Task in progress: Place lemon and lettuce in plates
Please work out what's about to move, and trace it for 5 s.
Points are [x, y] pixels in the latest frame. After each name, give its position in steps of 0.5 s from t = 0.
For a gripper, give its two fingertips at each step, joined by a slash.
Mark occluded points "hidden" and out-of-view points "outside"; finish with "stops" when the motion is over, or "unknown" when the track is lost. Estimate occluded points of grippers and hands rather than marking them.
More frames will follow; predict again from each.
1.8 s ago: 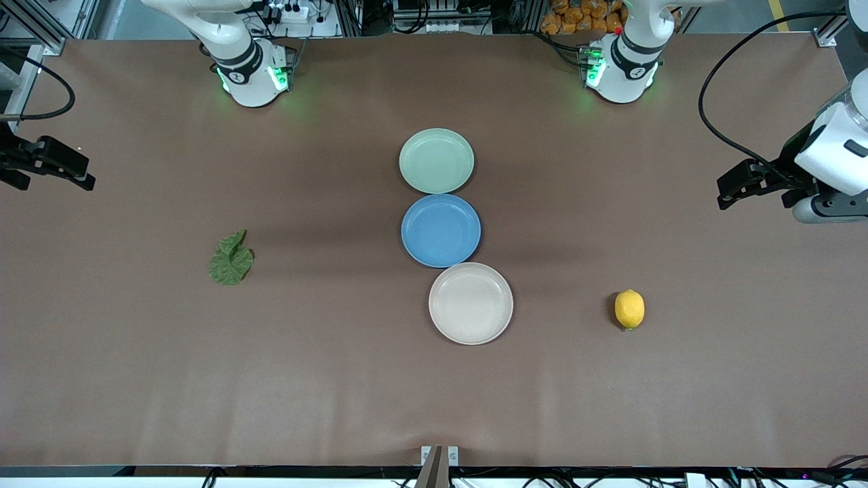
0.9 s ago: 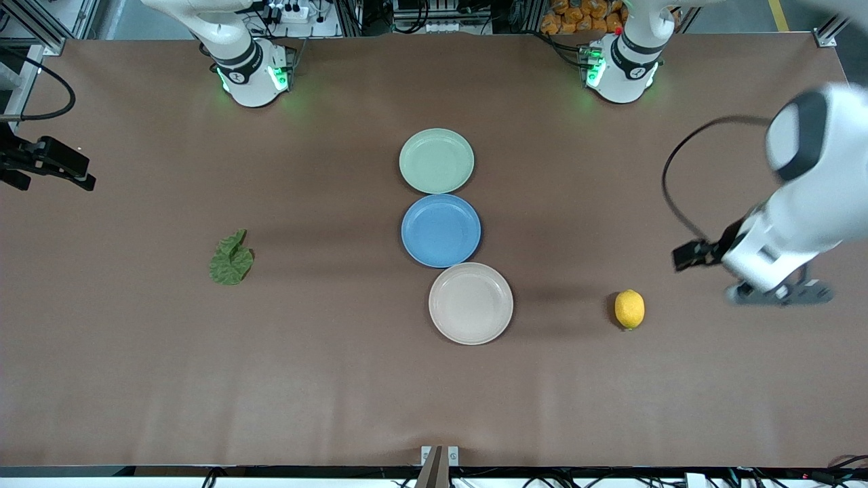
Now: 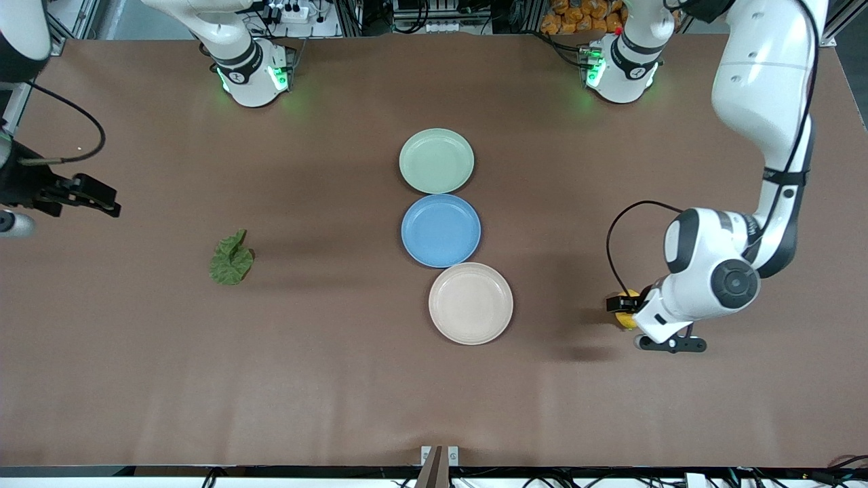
yellow lemon: [629, 309] [629, 309] [622, 314] [593, 315] [529, 301] [481, 290] hidden [473, 294] stops
green lettuce leaf: [231, 260] [231, 260] [231, 260] [231, 260] [231, 260] [231, 260] [227, 262] [218, 264] [217, 264] [213, 264] [223, 266]
robot's left gripper: [614, 309]/[652, 310] [610, 308]/[648, 310] [614, 313]/[640, 316] [581, 319]/[608, 321] [508, 299]/[535, 299] [464, 289]/[489, 287] [463, 294]/[489, 291] [483, 310]/[524, 304] [550, 275]/[598, 270] [632, 245]/[684, 235] [675, 223]/[730, 211]
robot's right gripper: [63, 212]/[117, 212] [102, 233]/[150, 233] [147, 248]/[189, 248] [175, 254]/[214, 252] [202, 264]/[239, 261] [214, 264]/[249, 261] [220, 259]/[253, 256] [205, 261]/[238, 259] [216, 264]/[225, 263] stops

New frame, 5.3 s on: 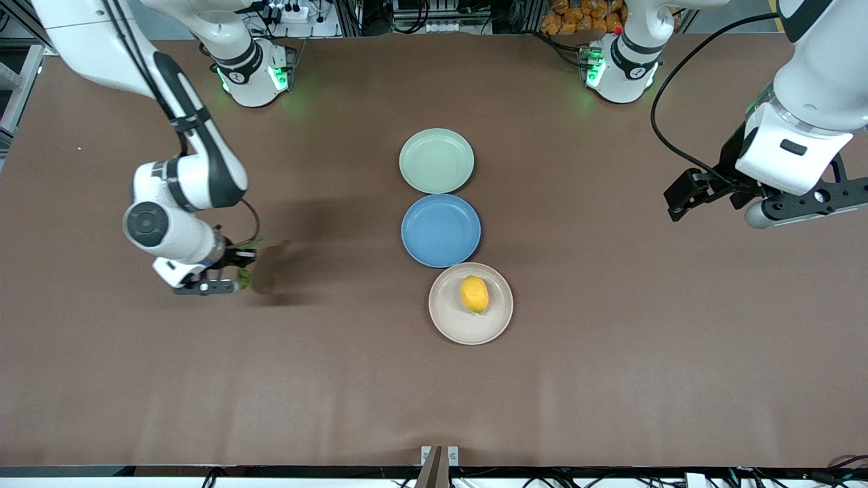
green lettuce leaf: [236, 267] [295, 237] [354, 208] [390, 188] [406, 178] [422, 168] [430, 163] stops
robot's left gripper: [675, 216]/[731, 205] [680, 211]/[736, 200] [731, 213]/[788, 201] [739, 214]/[797, 203] [734, 201]/[797, 203] [725, 199]/[786, 202] [726, 197]/[786, 201] stops
robot's right gripper: [241, 263]/[243, 263] [300, 251]/[302, 251] [360, 218]/[361, 218] [399, 181]/[401, 181] [421, 154]/[422, 154] [425, 147]/[430, 145] [420, 150]/[449, 140] [401, 166]/[436, 158] [358, 196]/[396, 194] [296, 237]/[332, 245] [237, 259]/[274, 269]

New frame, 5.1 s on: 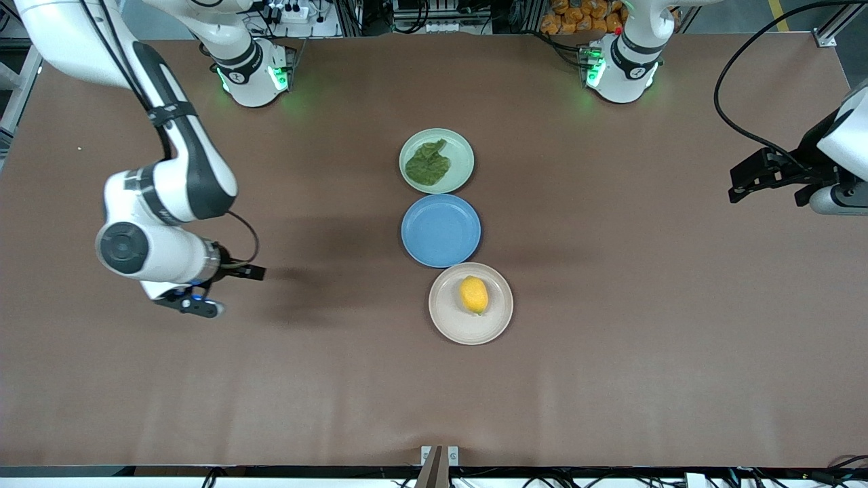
robot's right gripper: [222, 263]/[260, 272] [170, 272]/[213, 276] [141, 267]/[188, 270] [109, 258]/[161, 260] [66, 239]/[126, 242] [45, 215]/[108, 220] [36, 201]/[98, 206] [27, 197]/[89, 202] stops

